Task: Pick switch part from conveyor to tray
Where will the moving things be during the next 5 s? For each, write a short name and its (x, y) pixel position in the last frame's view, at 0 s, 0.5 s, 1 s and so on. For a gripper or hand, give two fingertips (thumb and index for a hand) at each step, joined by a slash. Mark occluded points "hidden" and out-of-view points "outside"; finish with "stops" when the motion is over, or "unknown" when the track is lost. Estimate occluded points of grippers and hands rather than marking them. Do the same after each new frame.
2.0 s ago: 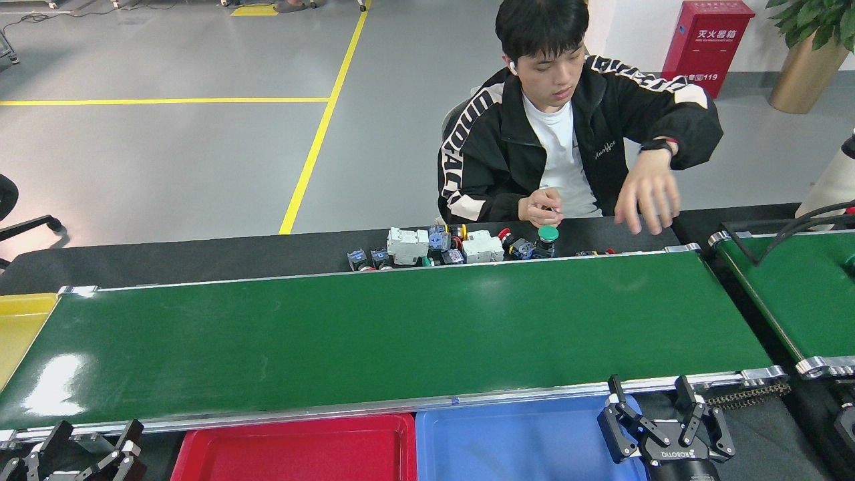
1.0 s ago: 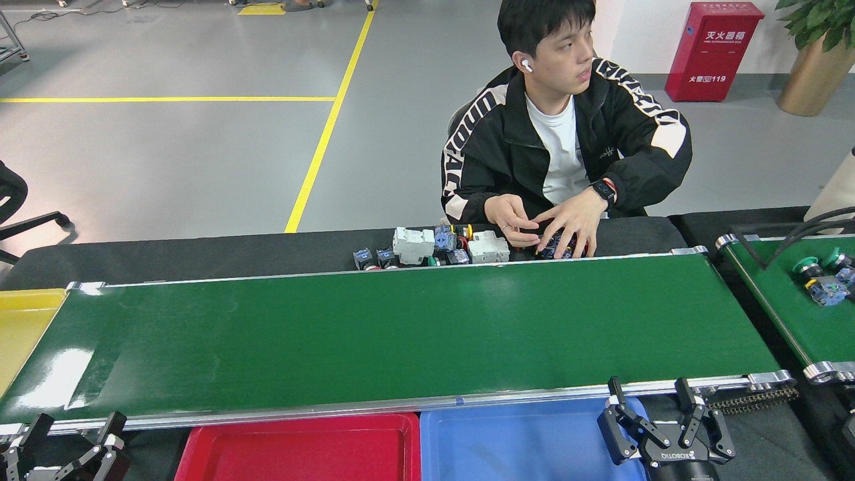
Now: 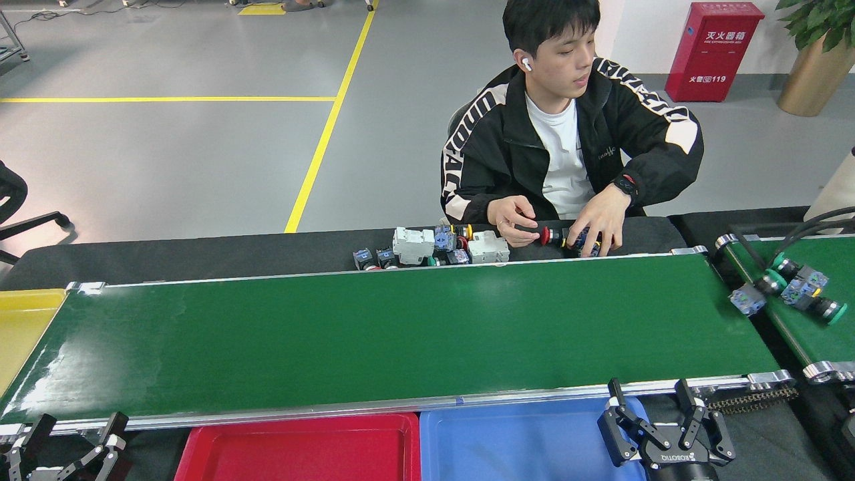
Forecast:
green push-button switch: (756, 293) (701, 306) (658, 318) (629, 320) (613, 318) (603, 292) (377, 419) (384, 464) stops
green push-button switch: (814, 302) (768, 313) (729, 337) (698, 338) (681, 343) (667, 339) (635, 341) (606, 341) (573, 341) (545, 342) (521, 336)
green push-button switch: (800, 274) (786, 285) (761, 297) (714, 315) (696, 320) (675, 319) (642, 321) (614, 322) (582, 322) (554, 323) (533, 321)
red push-button switch: (569, 239) (585, 235) (668, 218) (845, 293) (828, 304) (795, 305) (710, 317) (683, 317) (650, 316) (623, 316) (601, 320)
red push-button switch: (577, 238) (593, 233) (677, 214) (850, 271) (847, 280) (831, 292) (805, 297) (726, 301) (678, 302) (650, 303) (627, 305)
green push-button switch: (588, 240) (603, 235) (685, 215) (827, 261) (816, 270) (804, 275) (787, 282) (752, 299) (722, 312) (694, 315) (673, 320)
white circuit breaker: (488, 249) (488, 249) (488, 249) (489, 249) (496, 250) (498, 250) (609, 220) (829, 272) (833, 281) (802, 283) (792, 292)
white circuit breaker: (413, 246) (413, 246) (413, 246) (414, 246) (421, 244) (423, 244) (436, 243) stops
red push-button switch: (458, 255) (458, 255) (458, 255) (460, 255) (467, 255) (469, 255) (470, 254) (474, 254) (471, 252) (517, 248) (558, 231)
yellow push-button switch: (452, 237) (452, 237) (452, 237) (453, 237) (460, 237) (462, 240) (466, 243) (470, 246) (468, 246) (508, 241) (564, 225)
green push-button switch: (437, 259) (437, 259) (437, 259) (438, 259) (445, 259) (447, 259) (452, 258) (454, 258) (455, 258) (509, 251) (592, 236)
hand on the left: (533, 215)/(537, 224) (533, 217)/(538, 226) (533, 218)/(539, 228) (536, 219)/(542, 228) (529, 214)/(528, 221) (489, 220)/(473, 230) (504, 241)/(488, 253) (507, 244)/(491, 261) (500, 243)/(480, 262) (516, 230)/(517, 248) (565, 213)/(569, 224)
hand on the right: (570, 234)/(568, 247) (589, 227)/(586, 242) (670, 208)/(671, 224) (813, 252)/(834, 271) (688, 202)/(733, 194) (493, 230)/(503, 247) (598, 210)/(619, 224) (822, 269)/(832, 263) (746, 201)/(778, 191) (561, 214)/(572, 219) (584, 218)/(597, 234)
robot's left gripper: (54, 419)/(121, 418) (54, 419)/(121, 418) (56, 422)/(123, 421) (60, 426)/(127, 424) (70, 424)/(137, 422) (79, 421)/(144, 421) (78, 421)/(143, 421) (73, 424)/(139, 423) (72, 437)/(138, 436) (78, 435)/(143, 438) (79, 433)/(144, 436)
robot's right gripper: (681, 384)/(619, 382) (681, 384)/(619, 382) (691, 383)/(629, 380) (677, 328)/(621, 323) (642, 319)/(593, 319) (607, 286)/(588, 286) (391, 399)/(356, 436) (427, 369)/(378, 409) (618, 343)/(559, 345) (644, 378)/(583, 384) (569, 333)/(515, 341)

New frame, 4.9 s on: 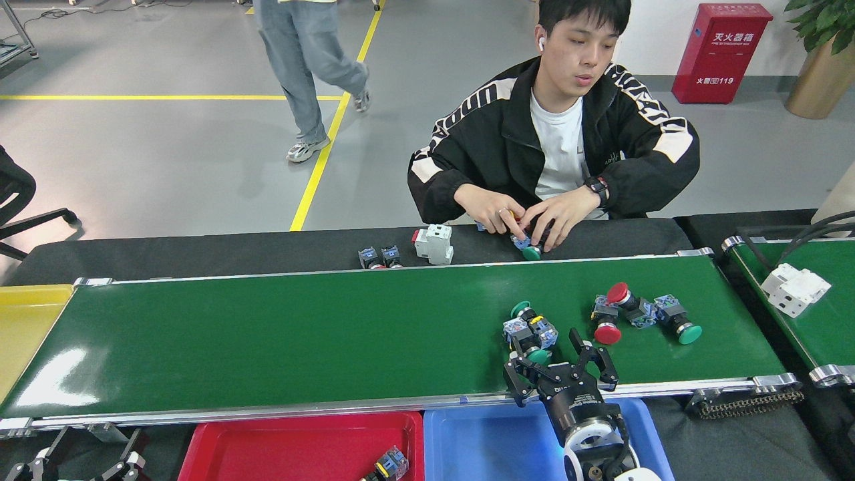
green push-button switch: (525, 342) (508, 318) (487, 316) (433, 403) (394, 465) hidden hidden hidden hidden hidden hidden
green push-button switch: (534, 323) (530, 314) (504, 311) (429, 397) (375, 459) (374, 460) (372, 461) (373, 461) (371, 460) (360, 463) (318, 468)
red push-button switch: (605, 319) (587, 322) (565, 323) (533, 325) (502, 326) (473, 327) (444, 328) (415, 330) (387, 330) (347, 335) (320, 336)
red push-button switch: (631, 305) (614, 307) (587, 310) (556, 311) (527, 312) (498, 313) (467, 313) (441, 316) (414, 324) (391, 345) (373, 352)
green push-button switch: (677, 319) (659, 322) (633, 323) (602, 324) (572, 325) (542, 326) (512, 326) (485, 327) (450, 331) (404, 414) (374, 450)
white circuit breaker: (795, 290) (782, 299) (748, 317) (717, 317) (687, 318) (658, 318) (629, 317) (601, 319) (573, 319) (533, 318) (502, 319)
white circuit breaker: (433, 244) (440, 243) (439, 243) (437, 244) (444, 242) (494, 227) (561, 203) hidden hidden (799, 258) (784, 261)
red push-button switch: (525, 239) (673, 205) (846, 273) (829, 279) (813, 286) (786, 294) (736, 298) (703, 303) (675, 303) (634, 300) (603, 301)
yellow push-button switch: (521, 235) (705, 192) hidden hidden (794, 271) (772, 279) (737, 290) (721, 311) (694, 312) (653, 309) (621, 308)
green push-button switch: (526, 246) (808, 204) hidden hidden (848, 294) (836, 308) (804, 320) (761, 342) (731, 343) (690, 339) (657, 338)
red push-button switch: (370, 259) (377, 258) (377, 258) (375, 259) (390, 256) (457, 247) (603, 244) (830, 277) (801, 284) (733, 291) (683, 295)
red push-button switch: (391, 258) (398, 257) (398, 257) (396, 257) (409, 255) (473, 244) (621, 242) (846, 270) (824, 274) (783, 271) (747, 282)
hand on the left: (526, 218)/(522, 238) (697, 196)/(726, 183) (841, 233)/(840, 251) (602, 228)/(582, 253) (439, 224)/(414, 252) (481, 228)/(473, 245) (625, 237)/(608, 251) (841, 247)/(828, 279) (647, 167)/(660, 188) outside outside
hand on the right: (522, 224)/(533, 244) (790, 195)/(811, 200) (842, 199)/(846, 211) (712, 182)/(700, 170) (580, 181)/(561, 159) (510, 206)/(506, 197) (641, 203)/(643, 198) (831, 211)/(844, 225) (648, 168)/(651, 150) (634, 198)/(653, 189) (626, 211)/(653, 207)
robot's left gripper: (79, 433)/(144, 437) (82, 428)/(146, 432) (82, 428)/(147, 431) (83, 432)/(147, 436) (87, 432)/(151, 436) (87, 436)/(151, 440) (148, 420)/(205, 441) (279, 358)/(327, 385) (282, 360)/(331, 385) (280, 349)/(328, 367) (303, 335)/(351, 353)
robot's right gripper: (573, 334)/(519, 343) (542, 315)/(494, 322) (487, 303)/(482, 304) (386, 427)/outside (404, 395)/(362, 442) (612, 334)/(559, 336) (633, 369)/(577, 374) (493, 319)/(455, 330) (454, 321)/(453, 321) (428, 376)/(427, 377) (358, 443)/outside

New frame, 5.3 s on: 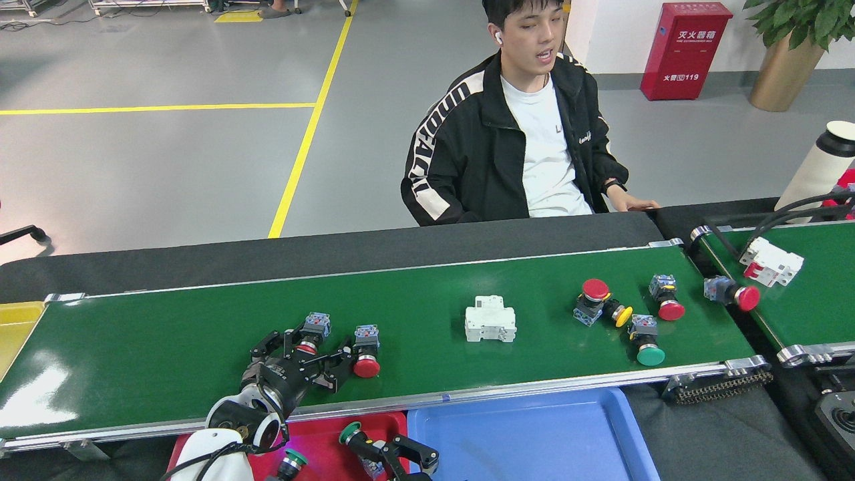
green push-button switch: (283, 472) (279, 470) (280, 470) (291, 469) (301, 469) (303, 468) (298, 470) (291, 474) (279, 472) stops
red push-button switch: (311, 335) (304, 334) (233, 419) (247, 445) (267, 443) (270, 442) (265, 444) (259, 446) (259, 446) (259, 447) (266, 442)
red push-button switch: (366, 350) (348, 349) (317, 353) (298, 353) (274, 352) (248, 352) (215, 356) (184, 362) (203, 392) (229, 461) (238, 476)
white circuit breaker: (490, 321) (463, 322) (436, 326) (417, 328) (394, 329) (368, 331) (337, 333) (307, 337) (278, 339) (245, 343) (225, 341)
white circuit breaker: (771, 263) (757, 272) (731, 288) (721, 300) (703, 308) (681, 311) (650, 310) (620, 309) (593, 311) (566, 314) (546, 317)
red push-button switch: (590, 302) (563, 303) (538, 307) (523, 310) (503, 309) (482, 309) (421, 369) (334, 464) hidden hidden hidden
yellow push-button switch: (609, 309) (583, 309) (559, 314) (547, 313) (530, 303) (505, 297) (432, 349) (330, 434) (335, 450) (334, 453) (341, 451)
green push-button switch: (645, 339) (616, 341) (591, 346) (581, 346) (573, 336) (549, 331) (521, 332) (489, 333) (461, 334) (431, 338) (410, 340)
red push-button switch: (665, 297) (639, 298) (616, 303) (603, 308) (587, 310) (567, 312) (538, 311) (508, 311) (480, 314) (452, 318) (432, 319)
red push-button switch: (731, 293) (685, 311) (663, 318) (649, 325) (628, 329) (605, 331) (574, 331) (542, 330) (514, 334) (486, 337) (465, 338)
hand on the right: (625, 211)/(652, 207) (620, 211)/(647, 207) (624, 211)/(649, 208) (634, 215)/(658, 214) (640, 217)/(662, 217) (643, 218)/(665, 218) (636, 217)/(656, 217) (627, 215)/(647, 215) (628, 215)/(648, 215) (627, 215)/(647, 215) (636, 217)/(656, 217)
robot's left gripper: (312, 329)/(346, 340) (309, 322)/(311, 323) (247, 410)/(250, 413) (222, 432)/(268, 466) (133, 441)/(193, 448) (165, 397)/(224, 402) (185, 362)/(234, 363) (191, 356)/(193, 356) (217, 401)/(219, 402) (186, 436)/(233, 467) (126, 439)/(184, 451)
robot's right gripper: (363, 440)/outside (534, 327)/(483, 342) (609, 359)/(552, 361) (552, 324)/(498, 327) (541, 303)/(491, 306) (489, 301)/(488, 301) (451, 302)/(449, 303) (350, 412)/(306, 469) (481, 304)/(429, 324) (593, 376)/(537, 383) (517, 331)/(463, 343)

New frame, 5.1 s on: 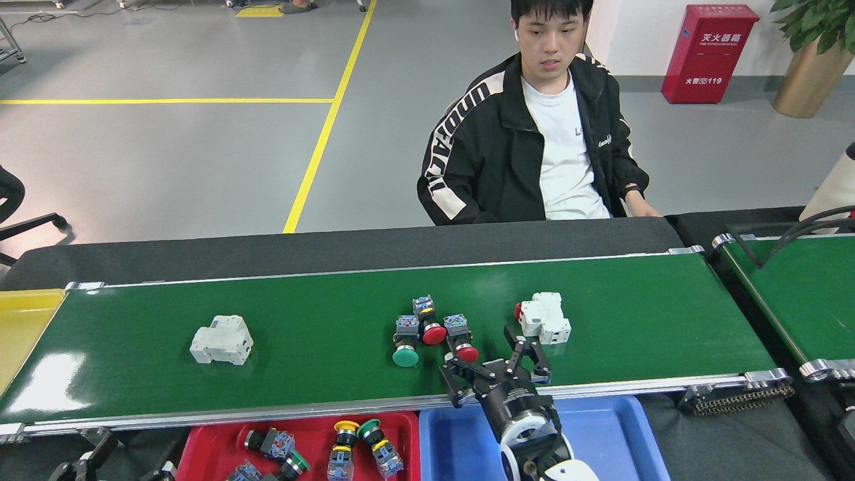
red push-button switch: (267, 441) (272, 438) (267, 441) (260, 442) (256, 446) stops
white circuit breaker: (222, 341) (201, 338) (169, 336) (172, 325) (161, 343) (228, 391) (381, 444) (484, 479) stops
white circuit breaker: (542, 318) (523, 319) (487, 321) (453, 322) (420, 325) (396, 327) (363, 331) (331, 336) (302, 339) (275, 341) (246, 343)
yellow push-button switch: (342, 450) (346, 449) (340, 450) (331, 449) (327, 452) stops
green push-button switch: (406, 341) (384, 341) (348, 344) (312, 347) (277, 353) (252, 354) (216, 361) (180, 367) (149, 370) (121, 372) (94, 373)
red push-button switch: (429, 319) (408, 321) (372, 323) (339, 326) (306, 330) (280, 332) (245, 338) (211, 343) (182, 346) (155, 347) (127, 346)
red push-button switch: (461, 338) (455, 331) (404, 339) (354, 464) (365, 474) stops
hand on the right: (637, 218)/(657, 218) (645, 220)/(666, 220) (637, 218)/(657, 218) (628, 215)/(646, 215) (622, 213)/(642, 213) (625, 214)/(645, 214) (617, 211)/(637, 211) stops
robot's left gripper: (115, 440)/(175, 447) (148, 381)/(205, 384) (157, 346)/(210, 343) (180, 331)/(182, 331) (162, 353)/(164, 354) (198, 413)/(200, 414) outside (410, 440)/outside (106, 419)/(165, 431) (83, 399)/(142, 397) (116, 366)/(120, 366)
robot's right gripper: (502, 330)/(451, 343) (459, 328)/(459, 328) (397, 343)/(389, 347) (378, 382)/(331, 430) (573, 330)/(517, 336) (618, 389)/(559, 395) stops

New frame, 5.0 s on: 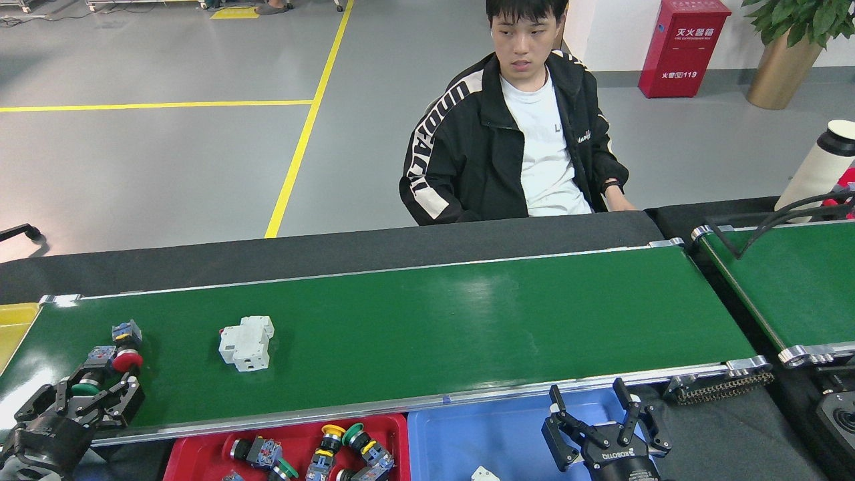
green push-button switch: (277, 478) (277, 478) (280, 476) (281, 476) (281, 476) (278, 476) hidden hidden hidden (272, 480) (292, 471)
red push-button switch: (254, 450) (255, 449) (257, 446) (259, 446) (261, 446) (257, 449) (230, 466) (214, 477) (214, 477) (246, 458) (275, 441)
green push-button switch: (369, 450) (369, 450) (372, 448) (374, 448) (374, 448) (371, 448) (347, 457) (333, 462) (334, 462) (362, 452) (388, 446)
white circuit breaker: (484, 480) (485, 480) (488, 480) (489, 480) (489, 480) (487, 480) (466, 479) (455, 478) (456, 478) (480, 480) hidden
white circuit breaker: (246, 343) (218, 346) (196, 345) (172, 347) (141, 349) (108, 355) (41, 386) (10, 396) (14, 385) (170, 363) (360, 418)
yellow push-button switch: (325, 453) (326, 453) (329, 452) (331, 452) (331, 452) (329, 452) (305, 463) (290, 469) (291, 469) (319, 457) (345, 448)
green push-button switch: (94, 373) (115, 382) (167, 436) (261, 456) hidden hidden hidden hidden hidden hidden hidden
red push-button switch: (127, 346) (124, 333) (105, 331) (83, 332) (54, 334) (19, 346) hidden hidden hidden hidden hidden
red push-button switch: (363, 476) (364, 475) (368, 473) (370, 473) (370, 473) (367, 475) hidden hidden hidden (361, 478) (382, 474)
hand on the right: (616, 212)/(635, 212) (617, 213)/(636, 213) (622, 214)/(641, 214) (625, 215)/(644, 215) (625, 215)/(644, 215) (620, 214)/(639, 214) (582, 205)/(600, 204) (556, 201)/(574, 199) (553, 202)/(572, 199) (598, 209)/(616, 209) (635, 222)/(653, 224)
robot's left gripper: (116, 366)/(120, 366) (120, 362)/(121, 362) (175, 425)/(177, 426) (262, 447)/outside (100, 439)/(162, 452) (61, 427)/(124, 423) outside/(62, 403) outside (5, 407)/(6, 407) (157, 383)/(157, 383) (429, 444)/(429, 445)
robot's right gripper: (618, 384)/(558, 390) (617, 384)/(558, 391) (620, 385)/(561, 391) (620, 386)/(561, 393) (620, 386)/(562, 393) (666, 384)/(605, 384) (688, 364)/(629, 359) (682, 358)/(625, 355) (685, 358)/(628, 355) (699, 357)/(641, 353) (732, 361)/(671, 354)

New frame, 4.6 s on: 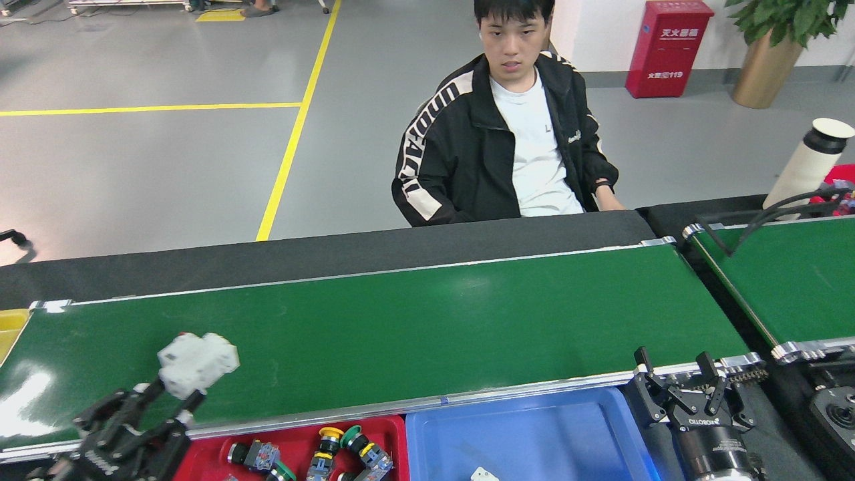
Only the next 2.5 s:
green push-button switch: (275, 480) (297, 469) (310, 462) (308, 463) (300, 467) (286, 473)
red push-button switch: (250, 454) (281, 437) (300, 426) (297, 428) (287, 433) (267, 442)
red push-button switch: hidden hidden (268, 466) (265, 468) (256, 473) (241, 478)
green push-button switch: (366, 452) (393, 444) (410, 440) (406, 440) (397, 442) (382, 446)
white circuit breaker: (196, 362) (404, 433) (519, 467) (495, 449) (485, 448) (470, 448)
yellow push-button switch: (323, 456) (351, 447) (367, 441) (365, 442) (355, 445) (338, 450)
red push-button switch: hidden hidden (54, 293) (47, 295) (28, 305) (3, 335)
red push-button switch: (363, 478) (387, 473) (400, 470) (397, 471) (388, 473) (376, 476)
hand on the left: outside outside outside (541, 207)/(544, 216) (370, 167)/(366, 185) (41, 326)/(3, 324)
hand on the right: (604, 211)/(623, 211) (643, 225)/(661, 227) (667, 234)/(684, 237) outside outside outside
robot's left gripper: (212, 385)/(213, 385) (464, 480)/outside (490, 440)/outside (368, 348)/(406, 402) (98, 406)/(161, 418) (72, 445)/(140, 440)
robot's right gripper: (703, 357)/(644, 353) (732, 363)/(671, 355) (730, 350)/(670, 341) (710, 319)/(651, 312) (626, 326)/(569, 327) (636, 340)/(577, 346)

